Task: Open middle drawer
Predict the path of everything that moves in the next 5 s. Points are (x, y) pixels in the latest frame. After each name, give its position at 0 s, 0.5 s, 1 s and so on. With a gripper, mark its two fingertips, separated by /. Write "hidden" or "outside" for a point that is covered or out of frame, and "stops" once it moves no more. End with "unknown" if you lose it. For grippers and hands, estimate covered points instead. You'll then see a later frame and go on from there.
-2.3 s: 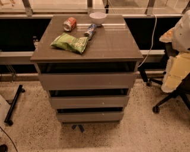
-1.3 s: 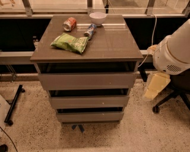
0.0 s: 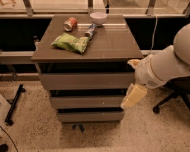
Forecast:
robot gripper: (128, 62)/(122, 107) (121, 67)/(113, 109) (117, 70)/(108, 110) (114, 72)/(104, 111) (112, 77)/(101, 113) (109, 81)/(97, 114) (108, 84)/(96, 114) (108, 86)/(97, 113) (108, 88)/(98, 114) (108, 90)/(97, 114) (110, 91)/(96, 114)

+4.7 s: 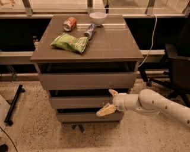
robot gripper: (109, 90)/(97, 114) (111, 92)/(96, 114) (112, 91)/(96, 112) (112, 91)/(97, 110) (113, 91)/(99, 108) (112, 92)/(101, 104) (111, 94)/(104, 100) (110, 94)/(102, 103) (109, 95)/(99, 106) (111, 93)/(98, 109) (112, 93)/(99, 111)

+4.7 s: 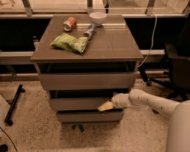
robot gripper: (113, 92)/(99, 109) (111, 93)/(99, 112) (109, 96)/(102, 110) (108, 99)/(104, 108) (108, 98)/(103, 110) (109, 96)/(102, 118) (111, 96)/(103, 122) (111, 98)/(105, 119) (111, 100)/(106, 114) (111, 100)/(107, 113) (112, 99)/(106, 117)

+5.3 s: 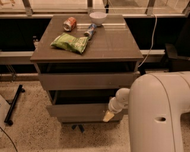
grey drawer: (89, 104) (89, 104) (89, 104) (89, 106) (89, 107) (89, 107) (89, 107) (89, 107) (89, 108) (89, 111) (89, 113)
robot gripper: (110, 97)/(104, 121) (109, 96)/(104, 119) (107, 101)/(104, 112) (108, 104)/(106, 113) (108, 108)/(107, 116) (109, 105)/(106, 119) (113, 100)/(107, 126) (113, 104)/(108, 126) (112, 108)/(108, 123) (111, 114)/(109, 122) (111, 117)/(110, 127)

